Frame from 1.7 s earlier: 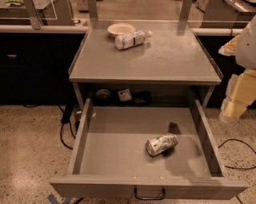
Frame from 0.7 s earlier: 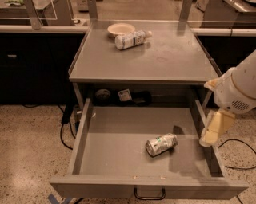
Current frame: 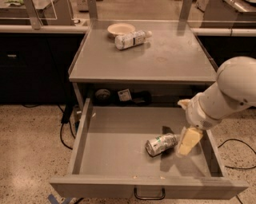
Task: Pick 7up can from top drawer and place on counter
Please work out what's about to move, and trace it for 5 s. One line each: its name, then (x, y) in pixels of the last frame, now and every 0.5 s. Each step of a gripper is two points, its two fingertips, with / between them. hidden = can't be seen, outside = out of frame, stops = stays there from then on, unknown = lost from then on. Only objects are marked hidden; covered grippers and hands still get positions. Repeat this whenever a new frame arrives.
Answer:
silver 7up can: (162, 145) (162, 145) (162, 145) (162, 145) (162, 145) (162, 145) (162, 146) (162, 147) (162, 146) (163, 143) (164, 134)
yellow-fingered robot gripper: (180, 155)/(178, 103) (172, 162)/(170, 111) (163, 169)/(161, 119) (156, 173)/(155, 125) (156, 171)/(156, 126) (157, 168)/(157, 128) (156, 162)/(157, 134) (156, 158)/(156, 139) (156, 157)/(157, 139) (157, 153)/(157, 137) (158, 145)/(158, 128)

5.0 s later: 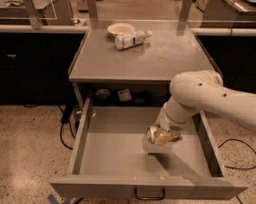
silver 7up can: (164, 134) (165, 114) (165, 94) (166, 81) (163, 75) (155, 63) (152, 58) (150, 56) (148, 53) (146, 55) (145, 57)
yellow-fingered robot gripper: (158, 145)/(158, 128) (159, 126)/(158, 108) (159, 107)/(158, 87) (160, 95)/(158, 75) (158, 89)/(155, 70) (152, 75)/(148, 58) (149, 68)/(145, 53) (147, 65)/(144, 51) (144, 62)/(141, 48) (144, 63)/(140, 50) (144, 64)/(140, 51)

